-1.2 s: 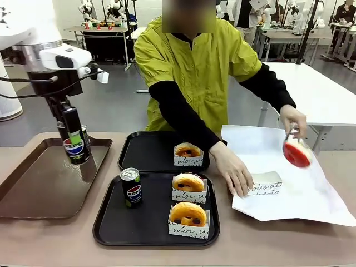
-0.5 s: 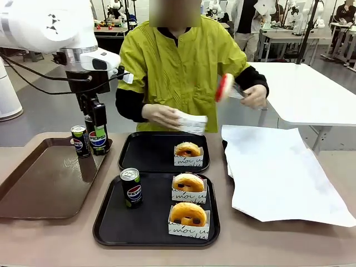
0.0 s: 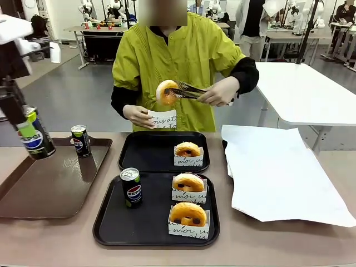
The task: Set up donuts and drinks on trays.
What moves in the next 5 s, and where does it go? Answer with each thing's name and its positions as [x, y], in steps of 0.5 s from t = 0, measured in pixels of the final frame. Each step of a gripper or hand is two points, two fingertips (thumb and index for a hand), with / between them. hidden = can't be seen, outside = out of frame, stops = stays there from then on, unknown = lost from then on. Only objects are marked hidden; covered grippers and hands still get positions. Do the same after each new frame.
black Pepsi can: [34, 133] [34, 134] [34, 135] [62, 131] [109, 123] [129, 128] [140, 134] [142, 135] [146, 140] [149, 142] [149, 141]
donut with red icing: [167, 93] [173, 105] [179, 118] [185, 128] [190, 135] stops
white paper donut holder: [162, 120] [171, 124] [179, 128] [186, 133] [190, 139] stops
metal tongs: [197, 94] [205, 89] [213, 83] [221, 83] [229, 87] [228, 89] [226, 91] [223, 94] [222, 98] [223, 101] [224, 102]
hand on the left: [148, 111]/[153, 118] [157, 116]/[162, 123] [166, 120]/[170, 127] [163, 120]/[164, 127] [152, 118]/[149, 123] outside outside outside outside outside outside
hand on the right: [202, 91]/[197, 100] [211, 87]/[206, 97] [219, 84]/[214, 95] [222, 86]/[222, 95] [222, 91]/[228, 97] [219, 92]/[228, 99] [214, 93]/[225, 101] [212, 95]/[223, 103] [212, 98]/[223, 107] [213, 100]/[224, 109] [214, 100]/[225, 109]
robot's left gripper: [33, 136]/[32, 125] [29, 140]/[28, 128] [29, 139]/[28, 128] [45, 138]/[43, 127] [114, 124]/[107, 115] [139, 126]/[131, 117] [144, 137]/[137, 129] [146, 136]/[138, 128] [149, 144]/[140, 136] [154, 144]/[144, 136] [155, 134]/[140, 123]

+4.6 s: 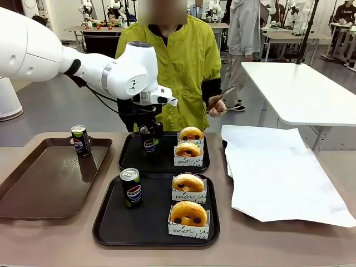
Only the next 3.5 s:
robot's left gripper: [155, 144]/[143, 134] [153, 132]/[137, 121] [146, 133]/[126, 125] [149, 132]/[130, 123] [149, 129]/[129, 122] [88, 124]/[67, 129] [28, 103]/[23, 123] [5, 112]/[12, 137]

